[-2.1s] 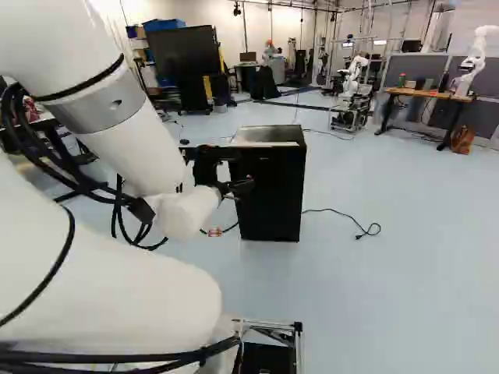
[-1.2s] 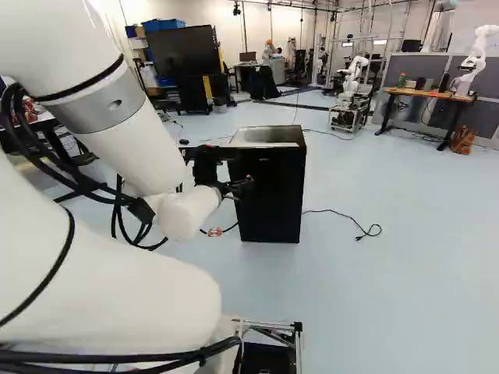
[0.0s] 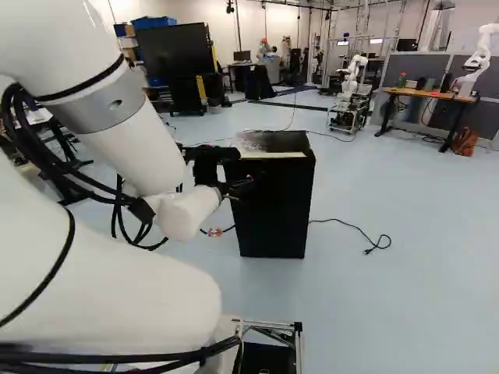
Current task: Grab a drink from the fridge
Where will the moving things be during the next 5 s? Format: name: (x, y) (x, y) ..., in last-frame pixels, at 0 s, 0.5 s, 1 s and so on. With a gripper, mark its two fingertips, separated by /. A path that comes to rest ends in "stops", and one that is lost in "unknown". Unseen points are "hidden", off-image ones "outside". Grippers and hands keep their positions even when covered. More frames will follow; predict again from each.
black mini fridge door: (270, 206) (280, 209) (283, 210) stops
black gripper with orange fingertips: (212, 170)/(251, 178) (212, 170)/(251, 178) (212, 170)/(251, 178) (211, 170)/(249, 178) (208, 169)/(246, 177) (207, 169)/(242, 176) (208, 170)/(242, 176) (211, 169)/(242, 177) (216, 167)/(243, 176) (217, 162)/(242, 173) (222, 161)/(242, 173)

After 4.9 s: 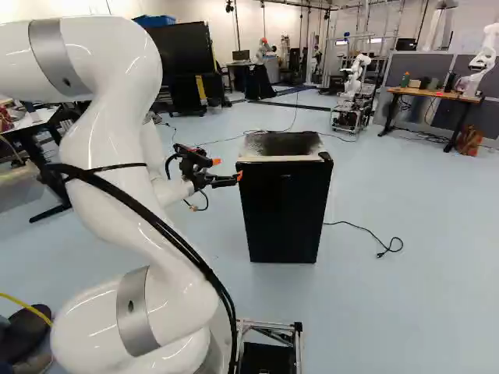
black mini fridge door: (284, 210) (284, 210) (284, 210) (284, 210) (284, 210) (284, 211) (284, 214) (284, 218) (285, 222) stops
black gripper with orange fingertips: (221, 161)/(242, 172) (227, 165)/(246, 178) (231, 168)/(248, 180) (231, 167)/(248, 178) (233, 166)/(249, 178) (238, 166)/(253, 179) (238, 169)/(255, 182) (237, 174)/(255, 186) (234, 179)/(253, 190) (236, 182)/(256, 194) (243, 185)/(263, 199)

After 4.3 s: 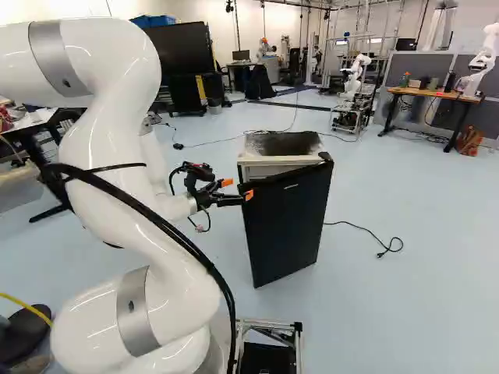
black mini fridge door: (285, 222) (286, 223) (287, 225) (288, 226) (296, 231) (304, 236) (312, 242) (326, 244) (341, 247) (346, 248) (349, 248)
black gripper with orange fingertips: (233, 181)/(253, 192) (240, 184)/(260, 197) (248, 186)/(267, 202) (255, 189)/(274, 206) (273, 199)/(288, 222) (292, 209)/(303, 238) (310, 219)/(317, 253) (331, 219)/(333, 255) (352, 219)/(348, 256) (349, 215)/(349, 250) (341, 210)/(346, 243)

